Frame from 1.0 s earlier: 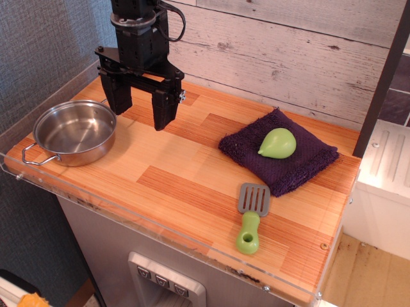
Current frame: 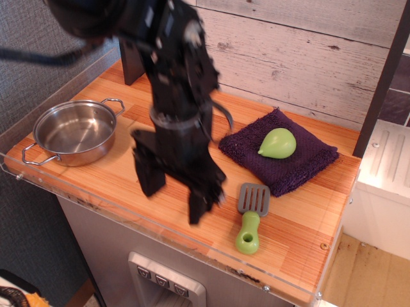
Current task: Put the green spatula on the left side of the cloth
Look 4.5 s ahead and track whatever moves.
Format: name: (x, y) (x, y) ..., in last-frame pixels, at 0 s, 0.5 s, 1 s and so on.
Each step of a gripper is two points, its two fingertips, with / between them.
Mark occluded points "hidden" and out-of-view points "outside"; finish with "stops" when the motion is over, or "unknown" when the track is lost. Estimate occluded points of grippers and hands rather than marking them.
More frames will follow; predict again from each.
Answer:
green-handled grey spatula: (252, 216) (252, 216) (252, 216) (250, 212) (225, 178) (207, 89) (204, 104) (197, 117) stops
black robot gripper: (152, 193)/(195, 222) (206, 208)/(255, 233) (224, 222)/(270, 253) (230, 225)/(259, 248) (208, 195)/(229, 206) (190, 101)/(212, 109) (186, 113)/(204, 121) (175, 124)/(195, 132) (154, 113)/(190, 127) (138, 116)/(175, 132)

